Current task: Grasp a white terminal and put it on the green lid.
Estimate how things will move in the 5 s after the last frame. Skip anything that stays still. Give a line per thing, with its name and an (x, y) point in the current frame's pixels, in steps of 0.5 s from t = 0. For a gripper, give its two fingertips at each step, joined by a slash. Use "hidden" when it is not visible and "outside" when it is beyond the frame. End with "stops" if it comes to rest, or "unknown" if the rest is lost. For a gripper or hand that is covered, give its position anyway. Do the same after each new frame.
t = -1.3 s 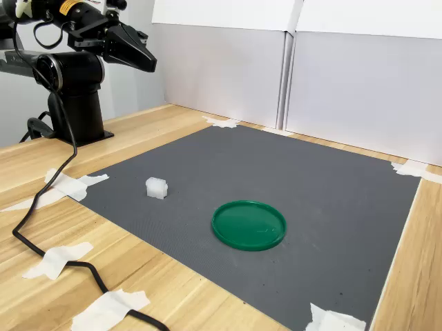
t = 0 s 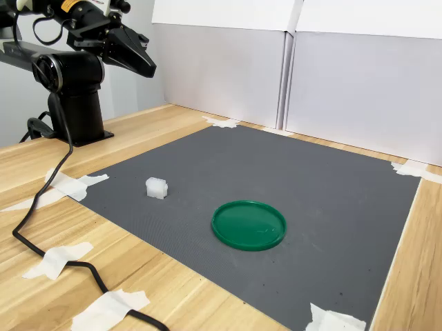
black robot gripper: (151, 72)/(154, 71) (144, 48)/(147, 46) (139, 61)/(143, 59) (135, 75)/(143, 71) (132, 91)/(151, 81) (130, 110)/(157, 96) (133, 148)/(157, 131) (147, 168)/(168, 148) (150, 182)/(171, 160) (146, 197)/(168, 174) (145, 203)/(165, 182)

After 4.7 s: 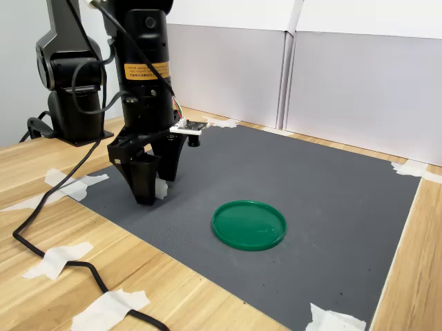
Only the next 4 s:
white plastic terminal: (157, 188) (157, 188) (157, 188) (178, 146) (223, 147) (250, 196) (246, 212) stops
black robot gripper: (145, 203)/(167, 180) (146, 203)/(164, 183) (151, 198)/(160, 188) (174, 154)/(179, 147) (219, 155)/(223, 148) (247, 205)/(250, 197) (245, 220)/(247, 210) (258, 191)/(259, 173) (239, 72)/(243, 62)

